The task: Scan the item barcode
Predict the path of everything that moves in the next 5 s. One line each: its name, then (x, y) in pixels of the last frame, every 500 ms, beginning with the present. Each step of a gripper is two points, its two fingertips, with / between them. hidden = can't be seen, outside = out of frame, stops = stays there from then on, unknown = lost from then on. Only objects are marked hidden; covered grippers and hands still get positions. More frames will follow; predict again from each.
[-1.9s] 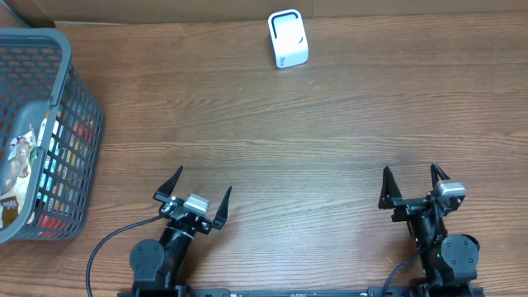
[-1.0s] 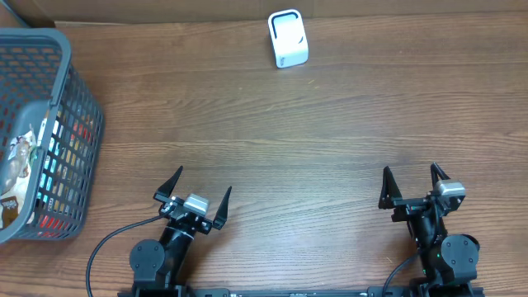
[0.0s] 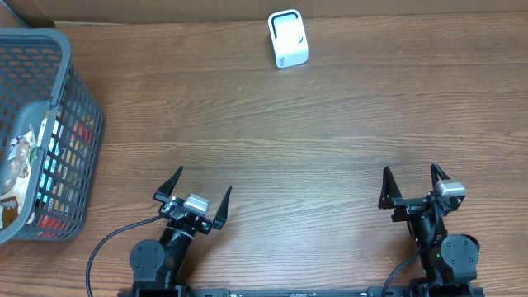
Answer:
robot's left gripper: (183, 169)/(225, 187) (183, 169)/(225, 187) (183, 169)/(225, 187) (183, 169)/(225, 187) (183, 169)/(225, 187) (183, 169)/(225, 187) (186, 169)/(228, 189) (187, 170)/(229, 189) (182, 143)/(225, 162) (173, 112)/(218, 126) (102, 80)/(150, 70)
robot's right gripper: (386, 170)/(431, 166) (386, 170)/(431, 166) (386, 170)/(431, 165) (386, 170)/(431, 166) (386, 170)/(431, 165) (386, 170)/(431, 166) (385, 170)/(430, 165) (373, 176)/(416, 165) (382, 180)/(428, 164) (386, 161)/(434, 149) (367, 137)/(411, 127)

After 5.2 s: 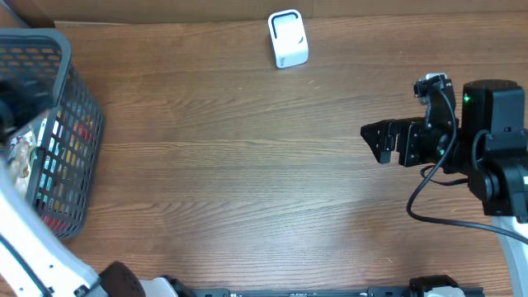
beige and brown snack pouch: (15, 177) (15, 177) (14, 177) (13, 177) (12, 177) hidden hidden (191, 56) (266, 108) (288, 136) (264, 129)
robot's left gripper: outside/(41, 86) outside/(7, 116) (2, 175)/(35, 148) outside/(30, 159) (5, 184)/(20, 175) (8, 158)/(8, 158) outside (169, 41)/(170, 41) (297, 121)/(297, 121) (293, 140)/(297, 138) (271, 129)/(271, 129)
robot's right gripper: (364, 137)/(406, 129) (361, 137)/(403, 129) (360, 139)/(399, 134) (360, 138)/(399, 133) (360, 138)/(399, 133) (360, 138)/(399, 133) (360, 135)/(399, 130) (360, 133)/(398, 127) stops

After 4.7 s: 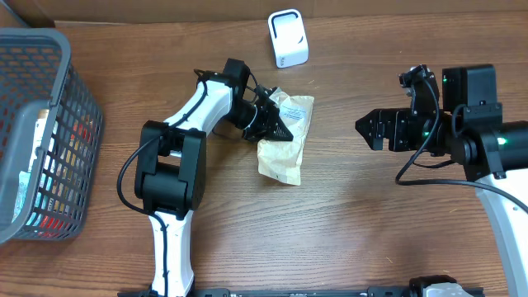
beige and brown snack pouch: (285, 137) (250, 123) (263, 143) stops
white tube with gold cap: (42, 148) (42, 148) (42, 148) (42, 148) (42, 148) (42, 148) (42, 148) (42, 148) (42, 148) (31, 124) (21, 99)
robot's left gripper: (290, 139)/(290, 139) (243, 122)/(243, 122) (255, 141)/(273, 150) (257, 96)/(297, 102) (109, 31)/(157, 16) outside/(1, 67) outside/(26, 100) (14, 143)/(52, 126) (35, 152)/(58, 144) (43, 145)/(43, 145) outside

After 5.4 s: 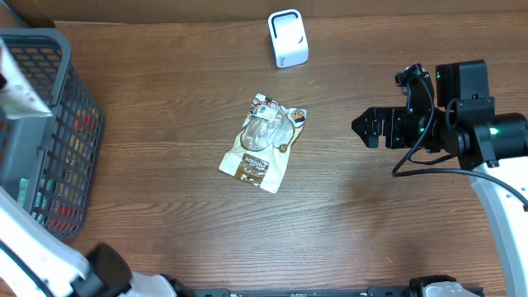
beige and brown snack pouch: (264, 144) (264, 144) (264, 144) (266, 143) (278, 142) (289, 141) (299, 140) stops
white tube with gold cap: (12, 79) (89, 100) (165, 120) (228, 138) (238, 144) (248, 150) (256, 154) stops
robot's left gripper: outside (158, 66)/(159, 66) (232, 126)/(233, 126) (237, 132)/(237, 132) (252, 144)/(252, 143) (226, 127)/(264, 122) (111, 52)/(157, 35) outside/(14, 85) outside outside (3, 183)/(15, 141)

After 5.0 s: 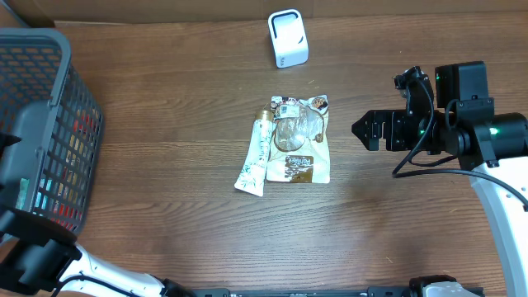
orange spaghetti packet: (68, 173) (68, 173) (71, 173) (74, 173) (67, 174) (56, 166) (43, 151) (42, 135) (89, 117) (137, 98) (177, 103)
small teal packet: (36, 200) (36, 200) (37, 203) (38, 206) (38, 206) hidden hidden hidden hidden hidden (49, 207)
robot's left gripper: (3, 183)/(15, 141) (12, 170)/(34, 132) (48, 166)/(73, 140) (62, 173)/(86, 151) (67, 164)/(71, 162) (59, 177)/(70, 165) (63, 169)/(64, 168) (18, 121)/(18, 120) outside (114, 40)/(116, 40) (180, 86)/(181, 86)

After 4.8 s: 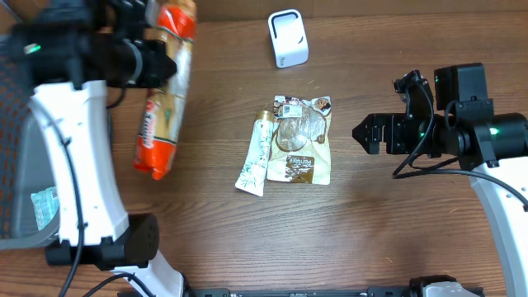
orange spaghetti packet: (166, 87) (193, 125) (209, 136) (225, 146) stops
small teal packet: (49, 207) (49, 207) hidden hidden (49, 207) (49, 207) (49, 207) (49, 207) (48, 205) (40, 191) (32, 177)
robot's left gripper: (168, 72)/(169, 72) (193, 111)/(194, 111) (191, 110)/(231, 106) (98, 49)/(146, 33) outside outside/(22, 139) (26, 201)/(52, 168) (40, 209)/(70, 186) (37, 214)/(66, 193) (48, 212)/(62, 201) (50, 190)/(51, 190)

